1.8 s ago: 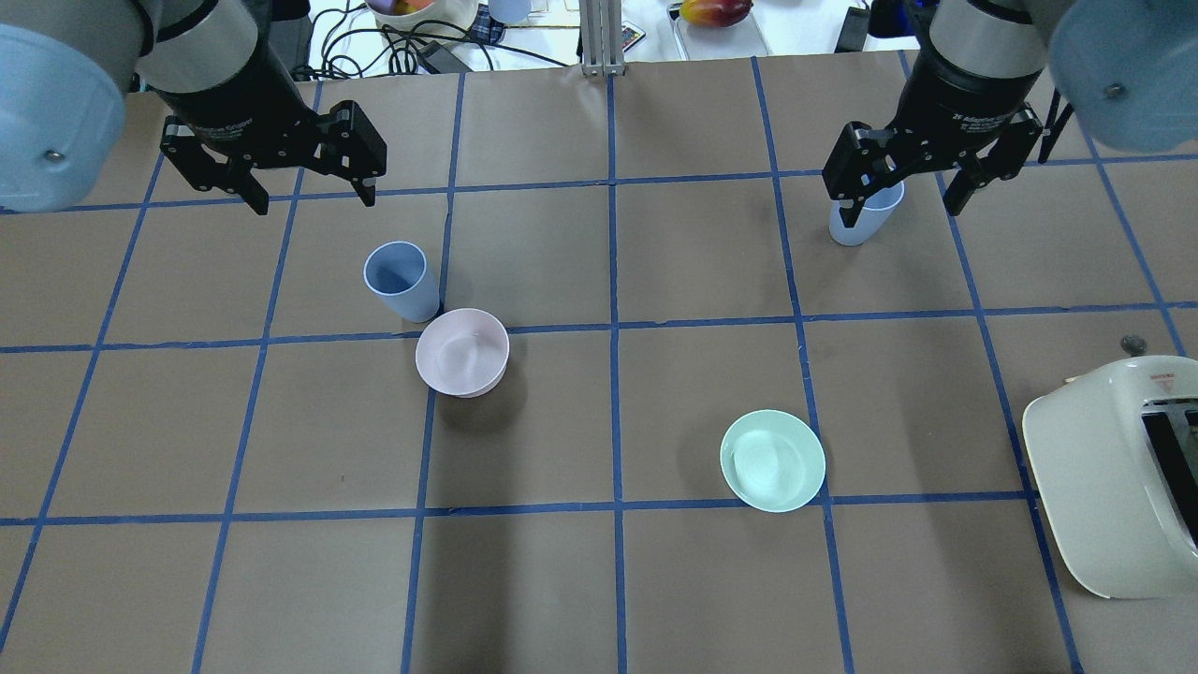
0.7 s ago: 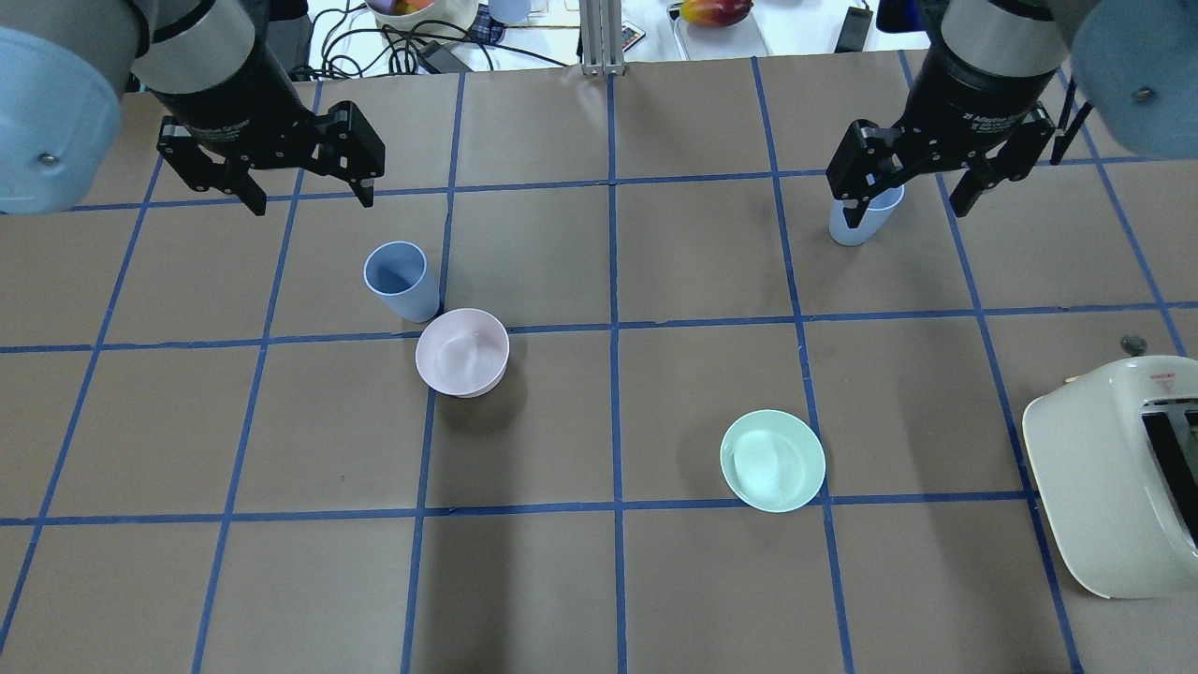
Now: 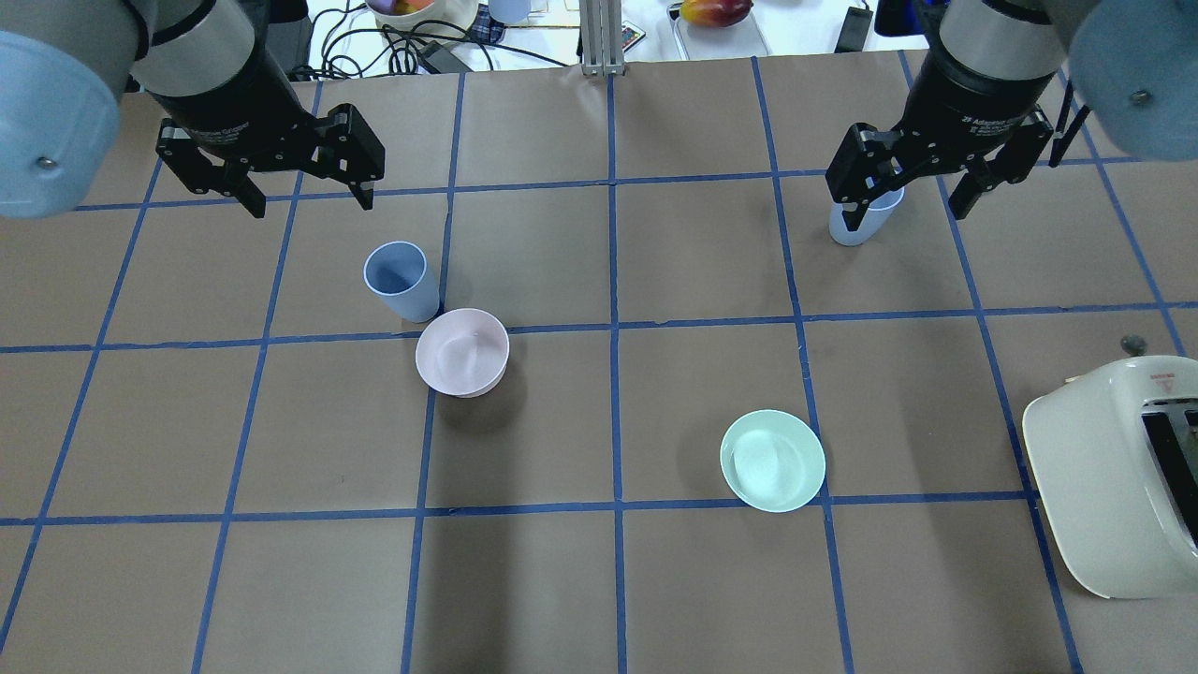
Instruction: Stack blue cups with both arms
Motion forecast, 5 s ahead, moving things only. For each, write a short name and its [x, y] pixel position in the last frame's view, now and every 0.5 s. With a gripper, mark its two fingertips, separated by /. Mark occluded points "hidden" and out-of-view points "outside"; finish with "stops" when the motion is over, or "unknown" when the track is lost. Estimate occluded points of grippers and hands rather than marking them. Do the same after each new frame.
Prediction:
blue cup: [401, 281] [401, 281] [401, 281] [401, 281] [401, 281] [401, 281] [401, 276] [433, 241] [499, 228] [576, 290] [609, 328]
robot's left gripper: [267, 209]/[365, 201] [267, 209]/[365, 201] [267, 210]/[366, 201] [298, 202]/[387, 196] [369, 221]/[439, 217] [396, 262]/[451, 259] [422, 267]/[431, 266] [433, 222]/[437, 222] [543, 215]/[547, 215] [623, 291]/[627, 291] [636, 316]/[640, 315]
robot's right gripper: [850, 223]/[948, 214] [850, 228]/[947, 218] [850, 223]/[947, 213] [871, 167]/[961, 162] [896, 116]/[974, 107] [891, 116]/[961, 104] [882, 159]/[948, 149] [873, 196]/[937, 188] [862, 212]/[907, 209] [867, 219]/[886, 218] [887, 201]/[890, 201]

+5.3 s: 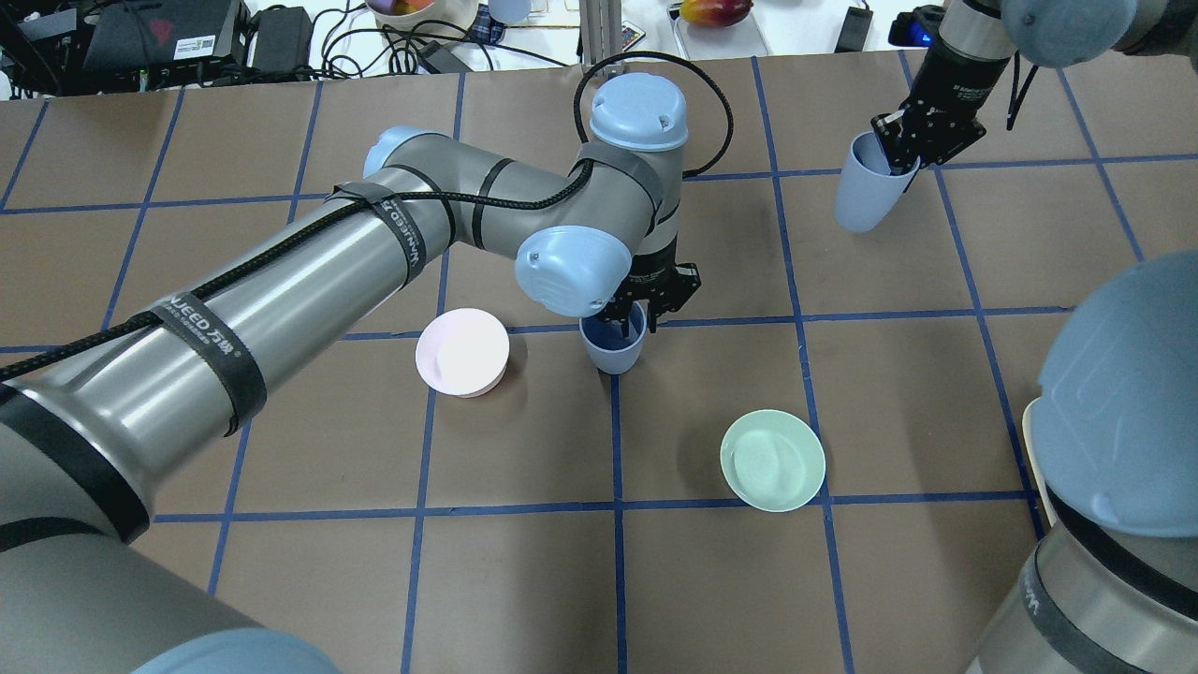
blue cup: [872, 182] [851, 160] [771, 184] [654, 236] [614, 285] [608, 298] [610, 306] stops
robot's left gripper: [630, 326]/[643, 324] [583, 294]/[654, 280] [410, 220]/[506, 205] [284, 214]/[377, 209] [282, 201]/[376, 195] stops
robot's right gripper: [893, 188]/[896, 188] [887, 168]/[890, 168] [810, 171]/[814, 171] [688, 241]/[692, 241] [643, 289]/[647, 289] [639, 303]/[642, 303] [639, 308]/[643, 308] [632, 301]/[650, 301] [636, 283]/[677, 284] [672, 266]/[756, 268] [749, 257]/[838, 253]

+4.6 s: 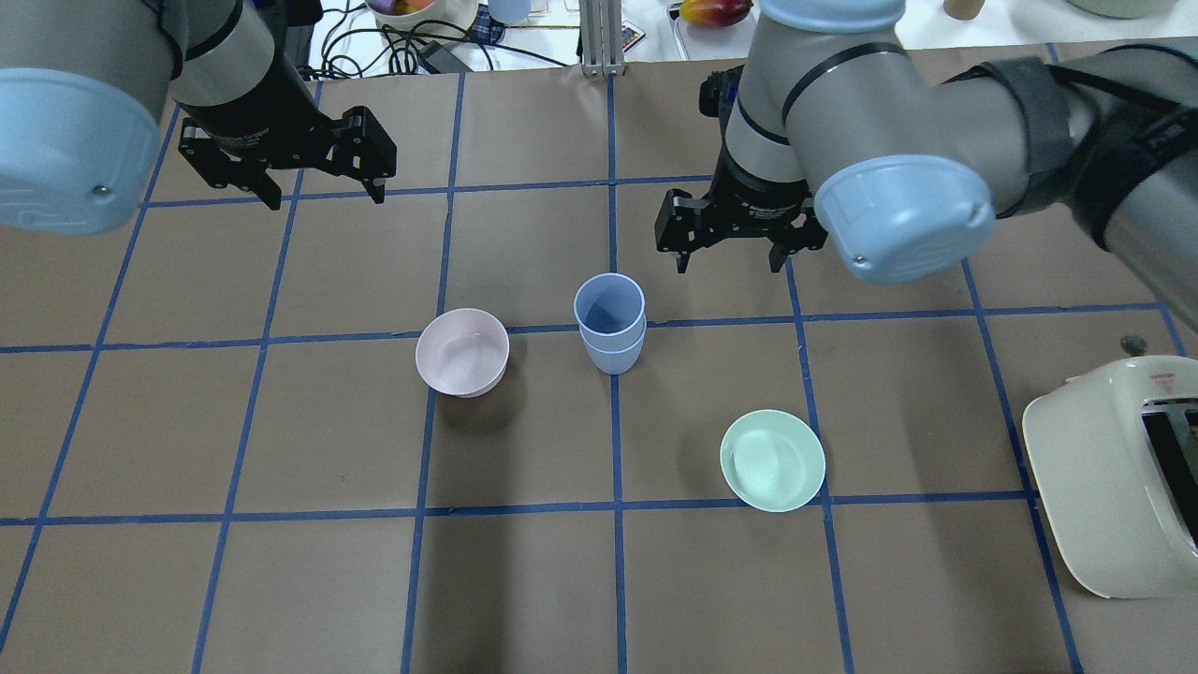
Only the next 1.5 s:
robot's right gripper: [683, 265]/[768, 266] [754, 256]/[844, 252] [798, 242]/[892, 234] [824, 224]/[922, 219]

